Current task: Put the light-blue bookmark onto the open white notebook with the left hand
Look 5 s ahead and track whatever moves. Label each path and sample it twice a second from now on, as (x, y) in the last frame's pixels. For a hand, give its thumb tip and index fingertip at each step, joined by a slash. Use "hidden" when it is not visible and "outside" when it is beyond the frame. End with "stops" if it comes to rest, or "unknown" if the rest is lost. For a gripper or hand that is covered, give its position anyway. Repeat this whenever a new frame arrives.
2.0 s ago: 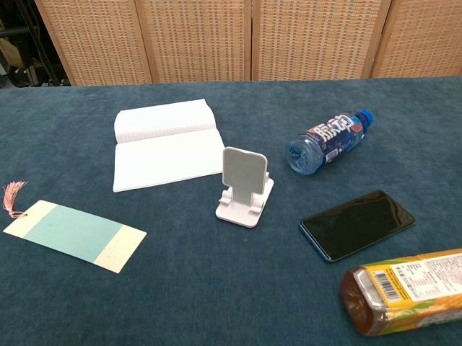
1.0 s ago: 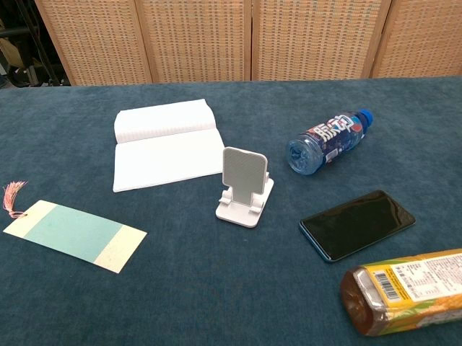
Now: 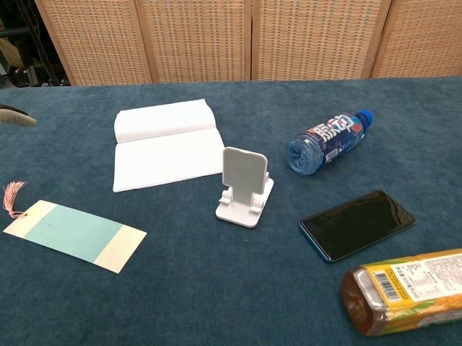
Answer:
left robot hand: (0, 198)/(35, 123) (14, 229)/(83, 167) (30, 234)/(90, 183) (43, 244)/(95, 198) (52, 250)/(100, 208) (53, 252)/(101, 210) (53, 252)/(102, 210) stops

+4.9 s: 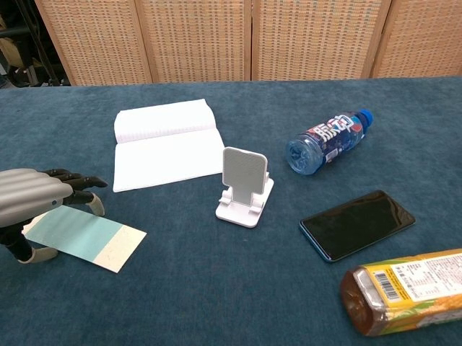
light-blue bookmark with pink tassel: (74, 234) (74, 228) (76, 204) (77, 176) (84, 156) (103, 136) (115, 138) (129, 134) (144, 133) (144, 133) (149, 136)
left robot hand: (56, 252)/(102, 215) (57, 247)/(101, 210) (60, 223)/(103, 188) (65, 194)/(103, 163) (77, 172)/(108, 145) (97, 151)/(122, 126) (113, 151)/(132, 128) (129, 146)/(144, 124) (145, 145)/(156, 123) (147, 144)/(154, 123) (151, 147)/(157, 126)

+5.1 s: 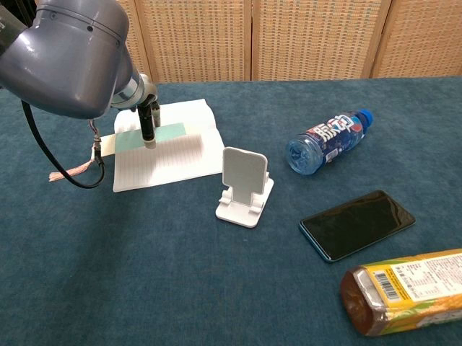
light-blue bookmark with pink tassel: (149, 136) (154, 136) (161, 136) (163, 136) (164, 135) (165, 132) (166, 131) (167, 143) stops
left robot hand: (152, 147)/(157, 126) (157, 146)/(160, 125) (163, 146)/(167, 125) (165, 145)/(169, 124) (165, 144)/(169, 122) (167, 143)/(170, 118) (166, 140)/(169, 114) (170, 141)/(173, 115) (172, 141)/(180, 110) (138, 136)/(150, 88) (61, 164)/(88, 93)

